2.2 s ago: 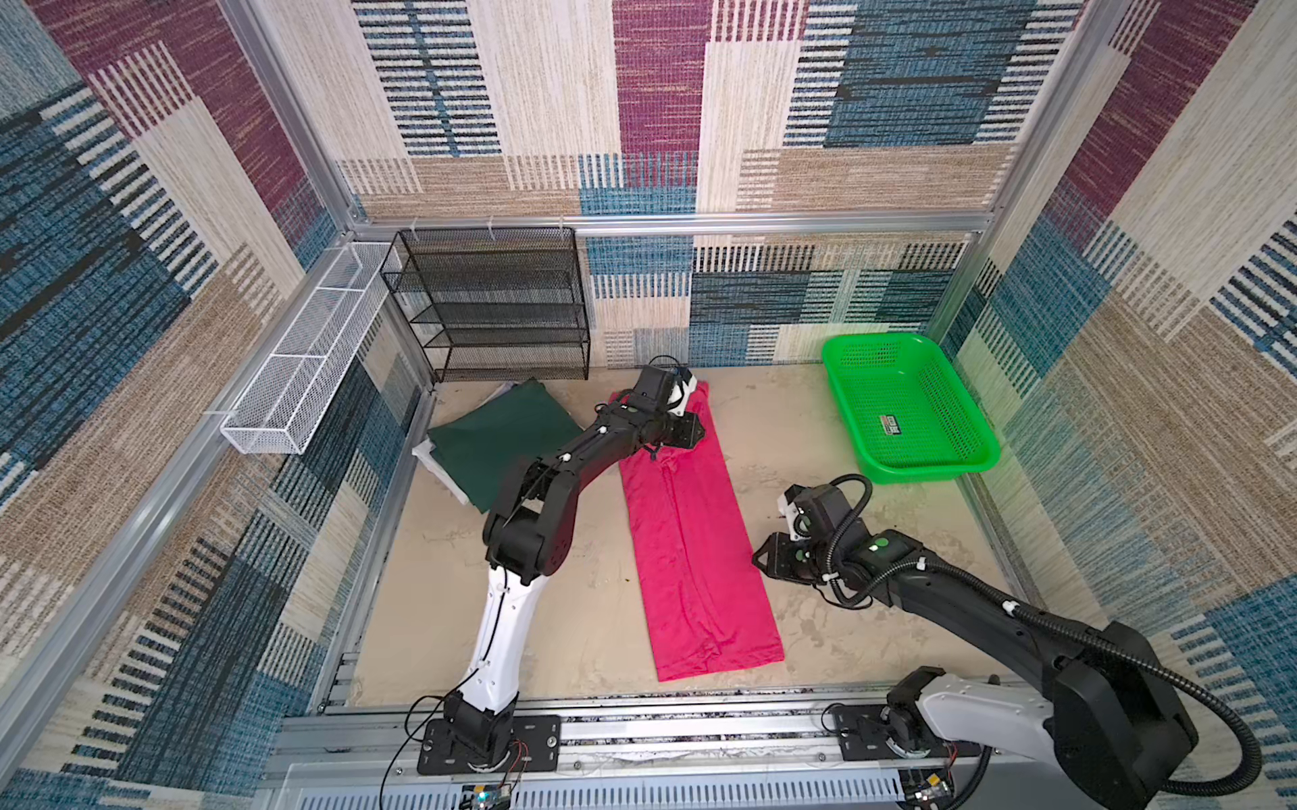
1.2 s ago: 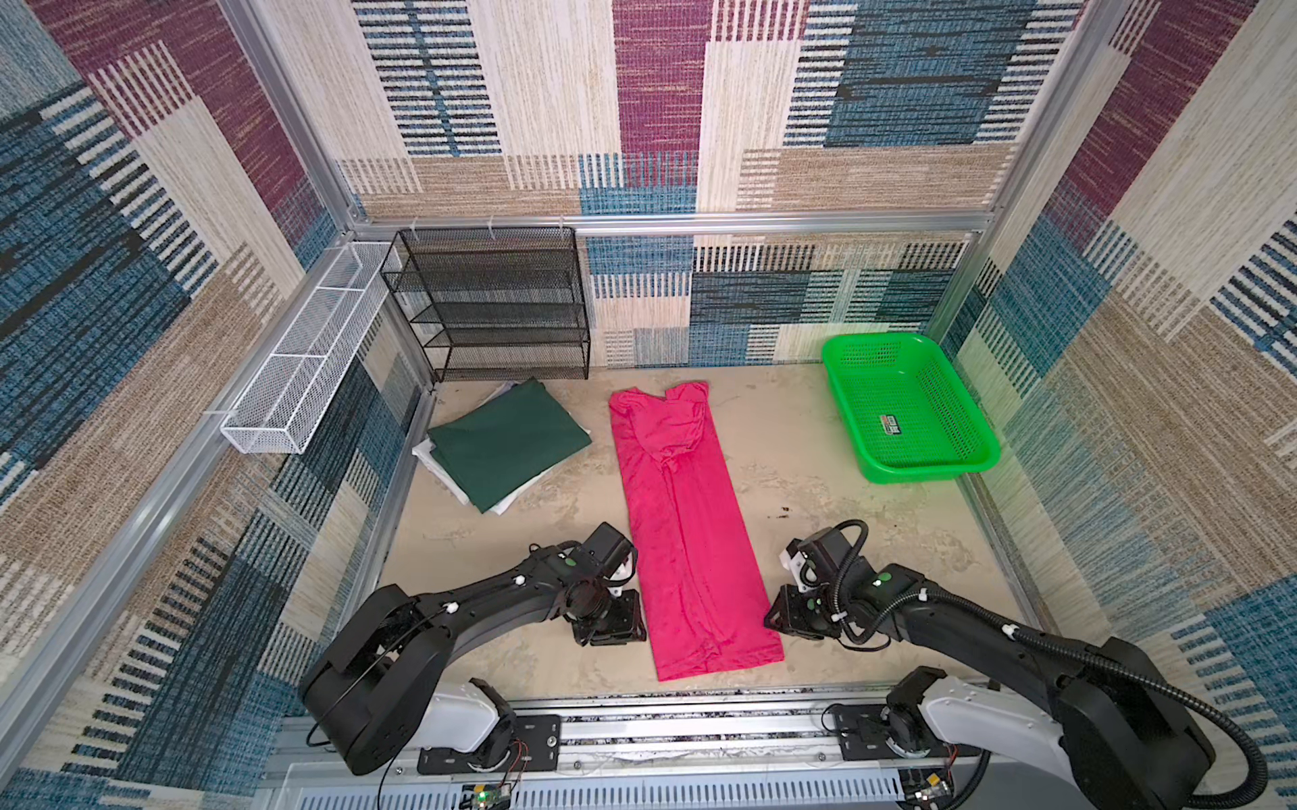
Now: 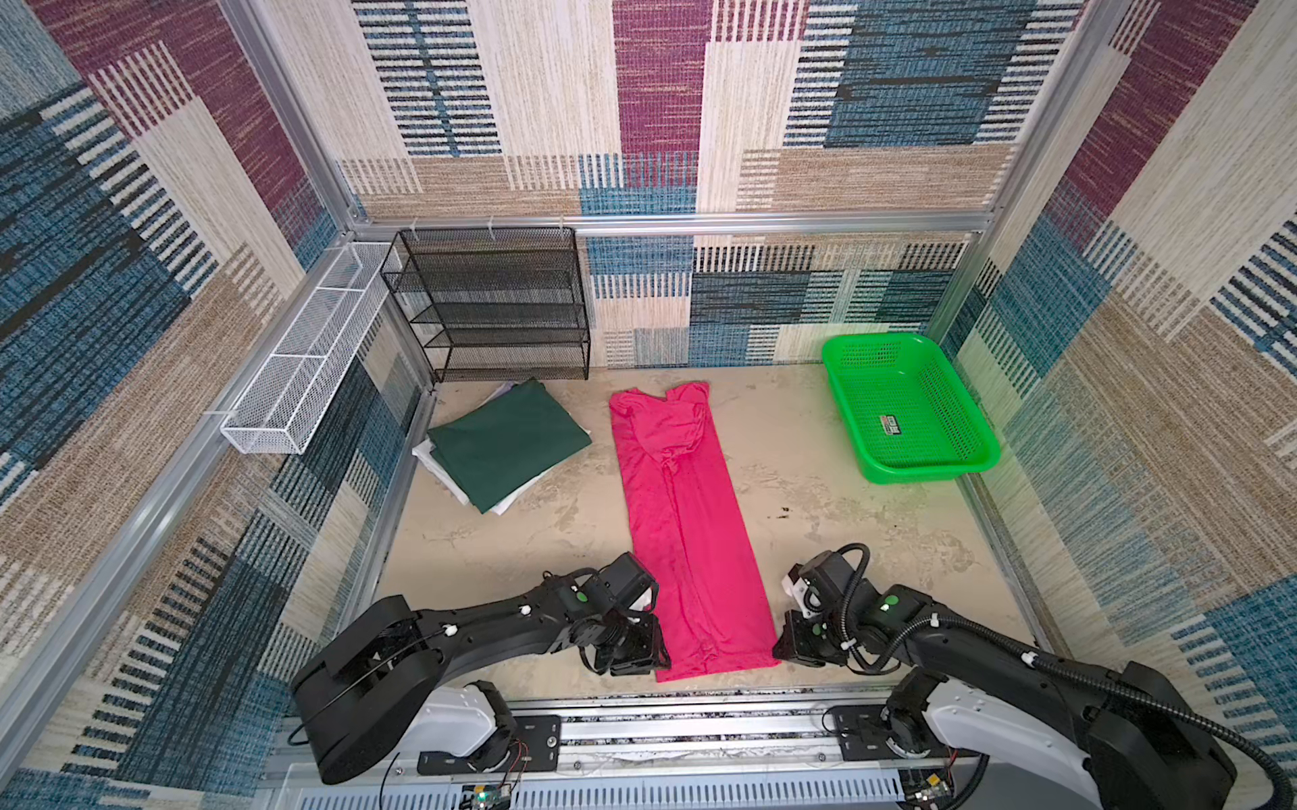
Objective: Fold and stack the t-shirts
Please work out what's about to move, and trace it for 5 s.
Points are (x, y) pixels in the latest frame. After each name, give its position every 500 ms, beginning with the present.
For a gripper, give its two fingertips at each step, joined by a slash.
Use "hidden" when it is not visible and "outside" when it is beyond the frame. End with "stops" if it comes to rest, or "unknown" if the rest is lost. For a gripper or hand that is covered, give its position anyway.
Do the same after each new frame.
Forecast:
pink t-shirt: (689, 533) (685, 533) (677, 531) (673, 505) (671, 487) (672, 479) stops
left gripper: (667, 656)/(667, 668) (648, 660)/(646, 672) (633, 651)/(631, 657) (629, 598)/(628, 604) (625, 534)/(625, 540) (630, 496)/(630, 502) (628, 485)/(628, 491) (629, 480)/(629, 488) (630, 481)/(629, 492) (655, 503)/(651, 517) (667, 482)/(664, 496)
right gripper: (772, 648)/(776, 658) (766, 650)/(770, 658) (747, 629)/(751, 635) (736, 571)/(738, 577) (731, 518)/(733, 524) (731, 488)/(733, 494) (722, 477)/(724, 483) (715, 473)/(718, 481) (710, 477)/(714, 487) (709, 516)/(716, 526) (704, 537)/(712, 548)

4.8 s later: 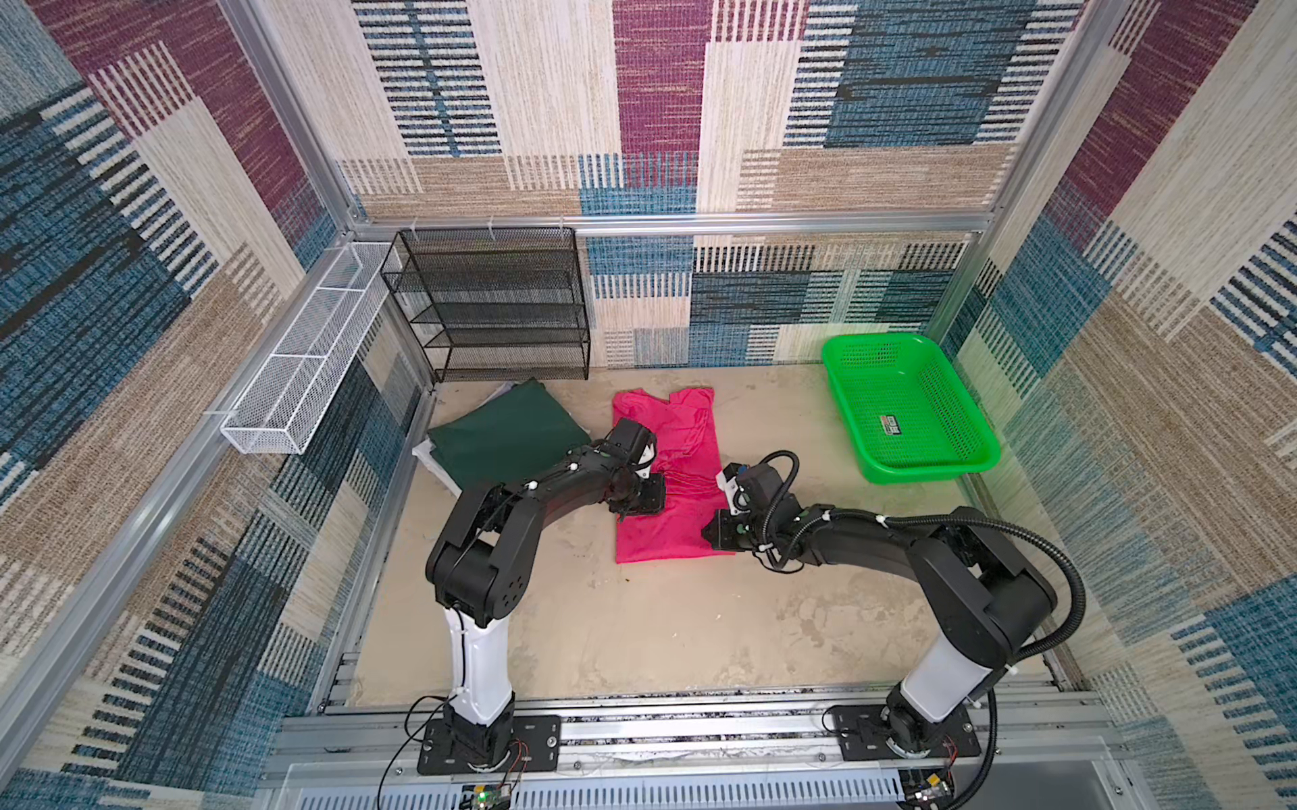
left gripper: (665, 496)/(663, 510) (671, 460)/(667, 474) (651, 468)/(646, 480) (640, 471)/(637, 483) (633, 470)/(631, 482) (647, 483)/(644, 493) (654, 501)/(650, 513) (655, 522)/(653, 534) (656, 543)/(655, 555) (655, 554)/(655, 566) (653, 556)/(653, 569)
right gripper: (701, 533)/(709, 543) (709, 543)/(715, 555) (693, 502)/(701, 514) (682, 479)/(689, 492) (681, 470)/(687, 483) (700, 470)/(704, 482) (714, 474)/(718, 486) (722, 497)/(727, 509) (728, 523)/(736, 533) stops

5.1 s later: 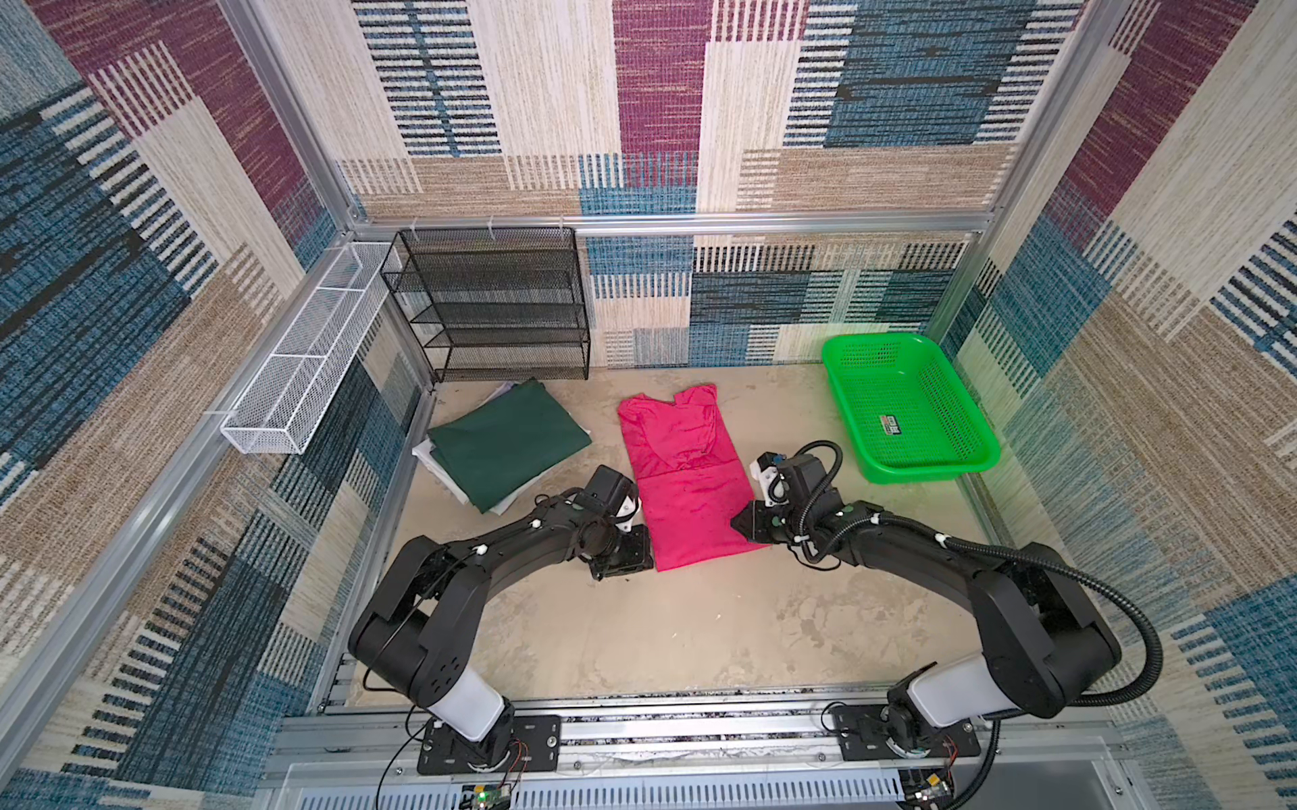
pink t-shirt: (689, 476) (687, 476) (685, 478) (683, 481) (680, 493) (679, 504) stops
left gripper: (653, 557)/(653, 569) (668, 543)/(666, 555) (662, 559)/(662, 569) (659, 562)/(659, 572) (647, 572)/(644, 583) (635, 584)/(631, 594) stops
right gripper: (730, 522)/(738, 533) (705, 548)/(714, 556) (708, 556)/(715, 564) (711, 555)/(717, 563) (724, 564)/(730, 572) (736, 574)/(742, 582) stops

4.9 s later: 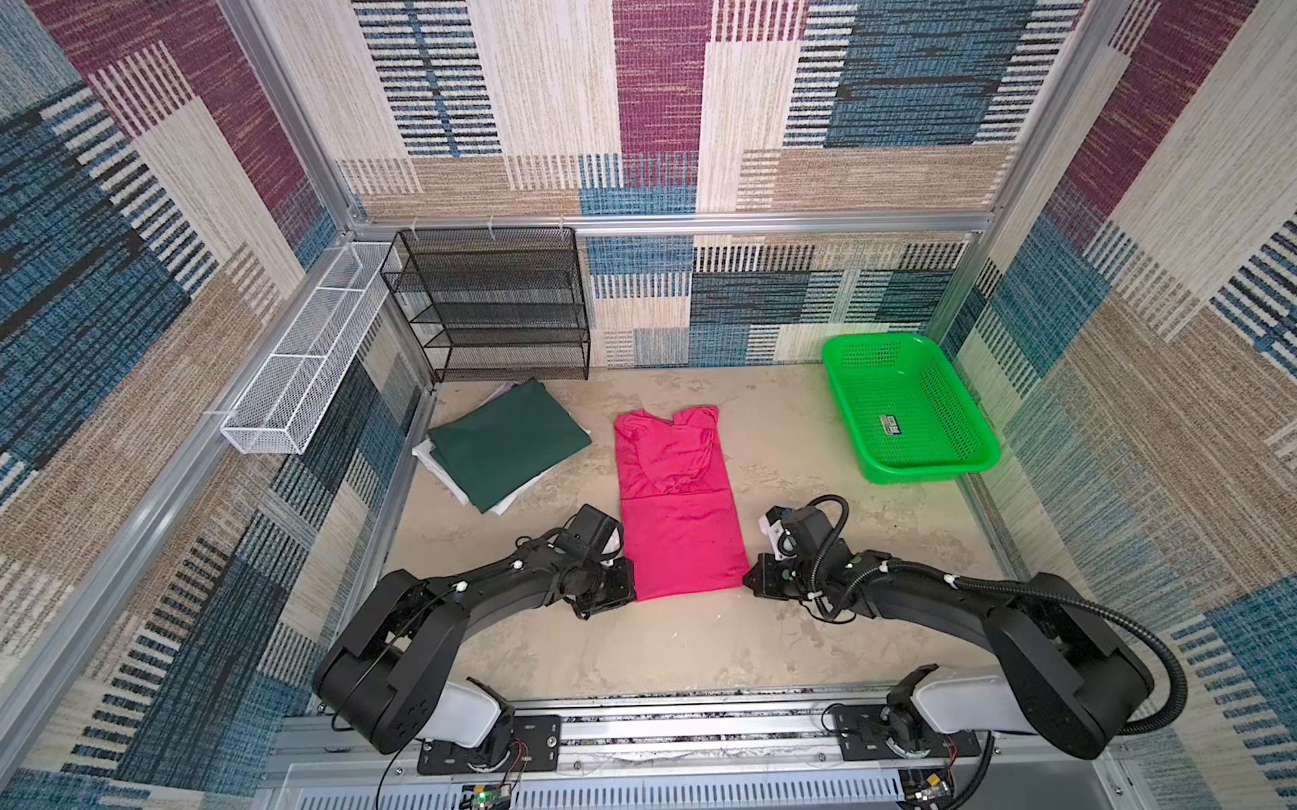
left gripper: (634, 591)/(632, 599) (626, 591)/(624, 598) (621, 581)/(619, 587) (623, 539)/(623, 545) (627, 487)/(627, 493) (629, 464)/(629, 470) (636, 455)/(634, 461) stops
right gripper: (742, 579)/(748, 587) (745, 577)/(749, 584) (747, 567)/(749, 573) (745, 531)/(747, 537) (738, 489)/(740, 495) (730, 466)/(732, 472) (721, 459)/(724, 465) stops

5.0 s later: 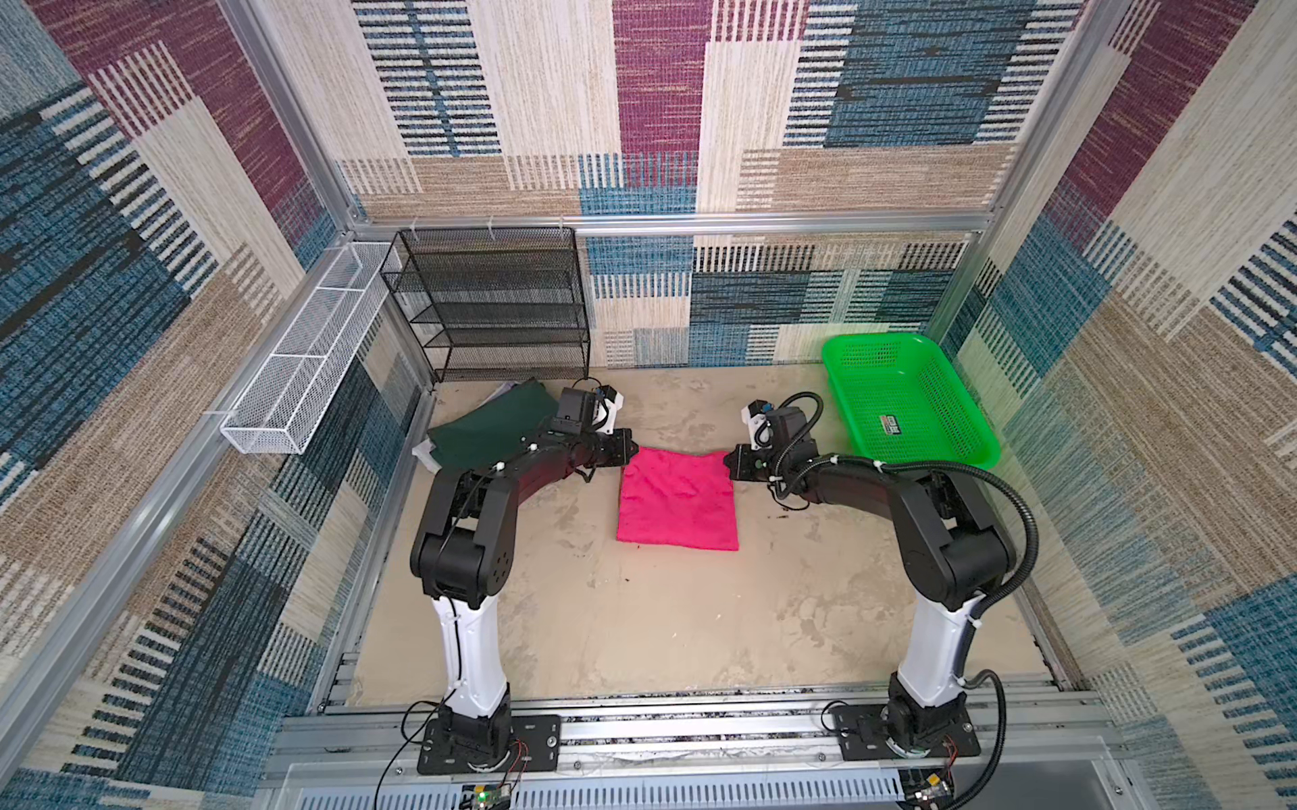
left gripper: (638, 446)/(636, 452) (636, 452)/(633, 460) (640, 441)/(636, 450) (642, 456)/(640, 464) (630, 450)/(626, 460) (648, 502)/(644, 510) (647, 530)/(643, 538) (642, 531)/(638, 538) (644, 529)/(640, 535) (642, 526)/(638, 534) (646, 496)/(642, 504)
right gripper: (723, 458)/(726, 464) (722, 459)/(725, 467) (713, 443)/(719, 452) (705, 456)/(711, 464) (722, 446)/(727, 454) (706, 499)/(712, 507) (709, 526)/(714, 535) (704, 519)/(710, 527) (680, 517)/(686, 525) (671, 531)/(677, 539) (678, 499)/(683, 507)

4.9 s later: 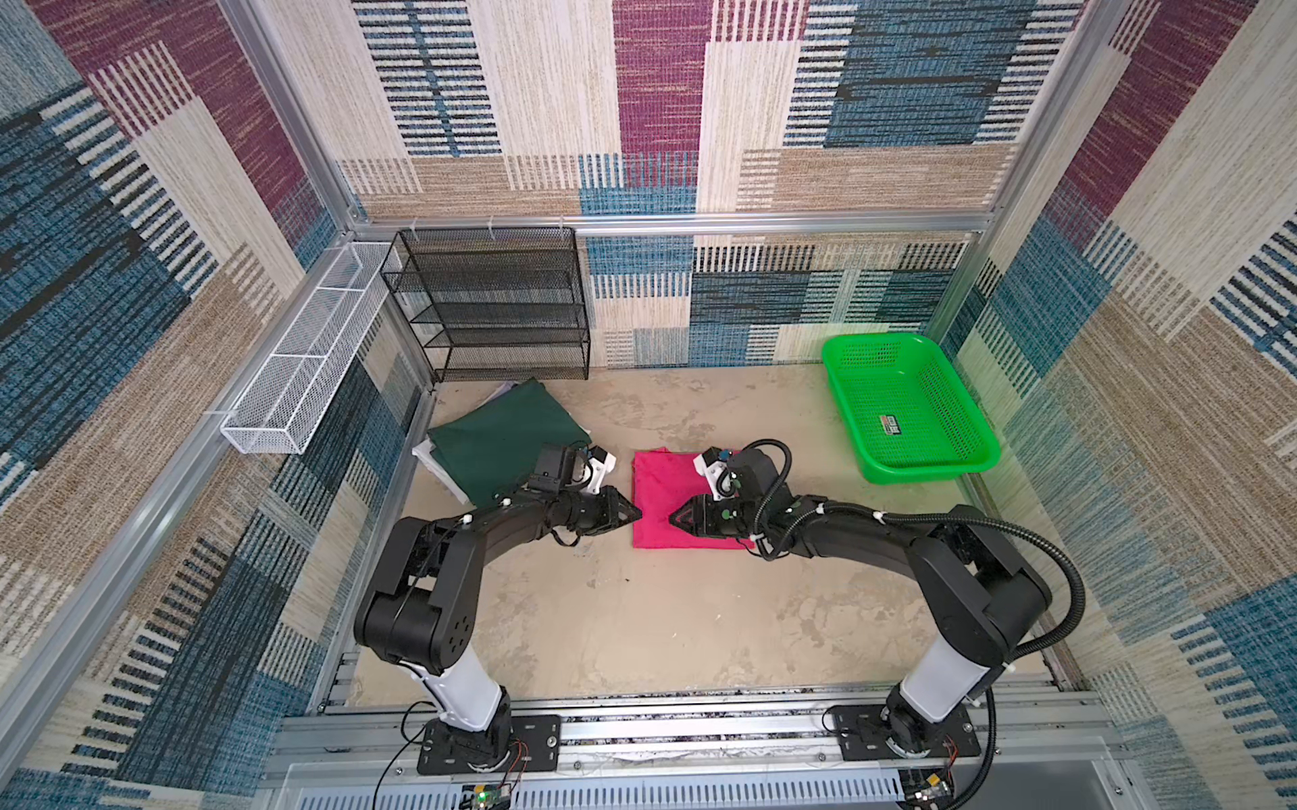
pink t-shirt: (691, 500) (691, 500) (690, 499) (689, 498) (689, 498) (689, 497) (686, 493) (663, 482) (625, 470) (590, 442) (565, 435)
left gripper: (642, 510)/(638, 518) (655, 458)/(651, 464) (642, 454)/(638, 461) (634, 467)/(629, 476) (640, 484)/(631, 494) (652, 484)/(640, 496) (652, 478)/(642, 487) (634, 456)/(628, 462) (613, 425)/(607, 433) (592, 398)/(586, 406) (567, 391)/(561, 399)
right gripper: (669, 516)/(675, 524) (703, 452)/(707, 460) (716, 449)/(720, 457) (721, 469)/(726, 477) (719, 493)/(726, 501) (719, 494)/(726, 502) (716, 478)/(723, 489) (702, 480)/(712, 496) (689, 498)/(699, 515) stops

